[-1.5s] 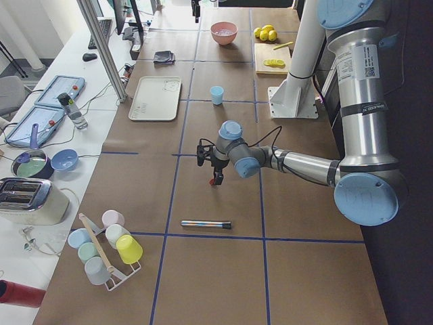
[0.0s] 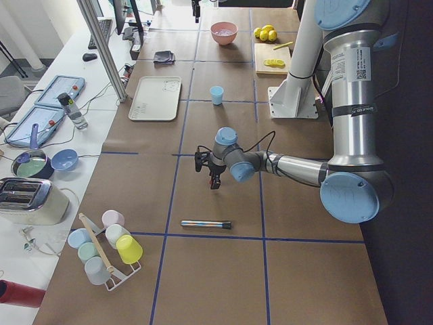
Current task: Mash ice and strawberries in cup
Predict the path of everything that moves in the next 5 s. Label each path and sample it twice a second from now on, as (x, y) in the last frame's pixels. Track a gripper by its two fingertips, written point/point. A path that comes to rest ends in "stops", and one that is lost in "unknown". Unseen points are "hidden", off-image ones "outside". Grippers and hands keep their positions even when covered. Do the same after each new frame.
robot's left gripper: (213, 188)/(212, 175) (212, 188)/(211, 177) (211, 187)/(210, 177) (211, 183)/(211, 177) (210, 172)/(209, 166) (198, 137)/(198, 133) (208, 100)/(206, 96) (212, 88)/(210, 85) (211, 91)/(209, 87) (214, 91)/(213, 87) (216, 91)/(215, 87)
robot's right gripper: (196, 22)/(193, 16) (196, 23)/(194, 16) (196, 23)/(194, 16) (196, 22)/(193, 16) (196, 21)/(193, 15) (198, 13)/(195, 6) (205, 5)/outside (208, 1)/outside stops

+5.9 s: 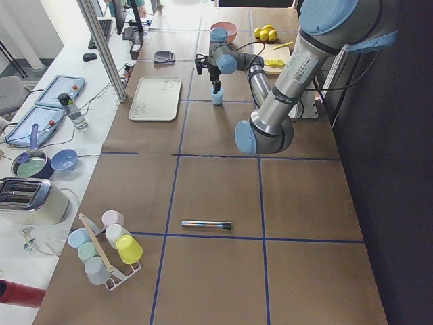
robot's left gripper: (215, 93)/(212, 81) (210, 111)/(209, 99) (201, 139)/(204, 126) (198, 175)/(202, 159) (194, 204)/(198, 186) (193, 223)/(197, 204) (195, 233)/(198, 213) (194, 234)/(196, 215) stops

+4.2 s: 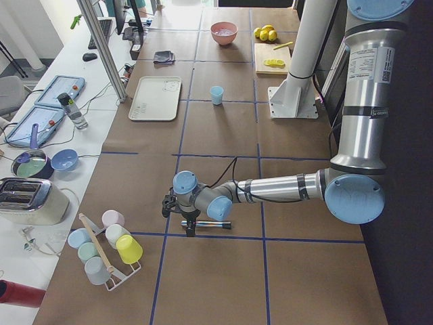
steel muddler with black tip: (206, 224) (206, 224) (206, 224) (206, 224) (206, 224) (206, 224) (204, 221) (201, 219) (198, 212) (188, 184) (183, 148)
robot's left gripper: (193, 234)/(196, 215) (193, 234)/(196, 215) (192, 235)/(195, 216) (194, 229)/(197, 210) (196, 230)/(198, 211) (195, 232)/(197, 214) (195, 232)/(197, 215) (196, 228)/(197, 221) (188, 216)/(189, 210) (173, 173)/(175, 167) (166, 126)/(169, 121)

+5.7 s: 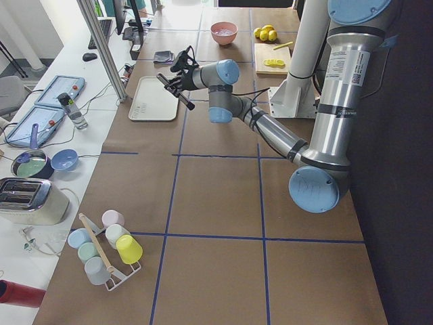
steel muddler with black tip: (176, 92) (193, 80) (211, 67) (216, 62) (218, 61) (213, 68) (213, 72) (212, 76) (212, 80) (211, 80) (212, 72)
robot's left gripper: (168, 87)/(170, 82) (186, 77)/(189, 73) (207, 61)/(209, 58) (214, 55)/(217, 52) (212, 53)/(216, 51) (208, 62)/(212, 59) (207, 68)/(211, 65) (207, 69)/(210, 66) (206, 73)/(209, 70) (205, 77)/(209, 73) (205, 71)/(209, 68)

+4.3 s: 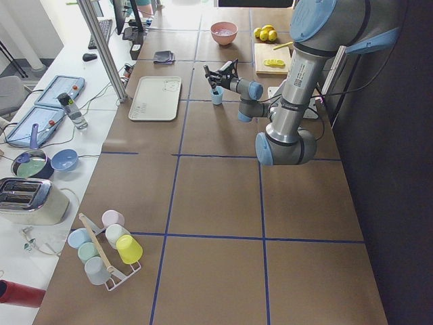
steel muddler with black tip: (211, 82) (212, 75) (212, 67) (205, 81) (195, 101) (184, 120) (191, 149) (198, 178) (205, 207) (206, 215) (209, 216)
robot's left gripper: (206, 76)/(209, 73) (206, 75)/(209, 72) (205, 59)/(209, 55) (200, 49)/(203, 45) (180, 81)/(183, 77) (174, 121)/(175, 115) (188, 159)/(188, 153) (196, 197)/(197, 191) (195, 214)/(196, 208) (195, 218)/(196, 212) (199, 219)/(199, 213)

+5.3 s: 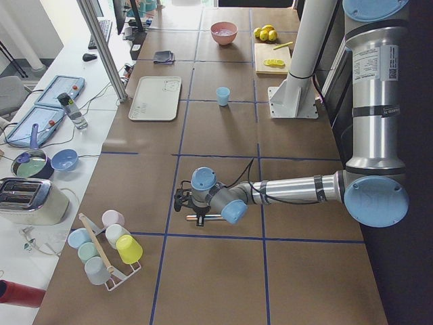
robot's left gripper: (201, 223)/(202, 217) (202, 226)/(203, 219) (200, 229)/(203, 210) (194, 229)/(199, 208) (190, 238)/(196, 215) (194, 245)/(198, 220) (198, 249)/(201, 223) stops

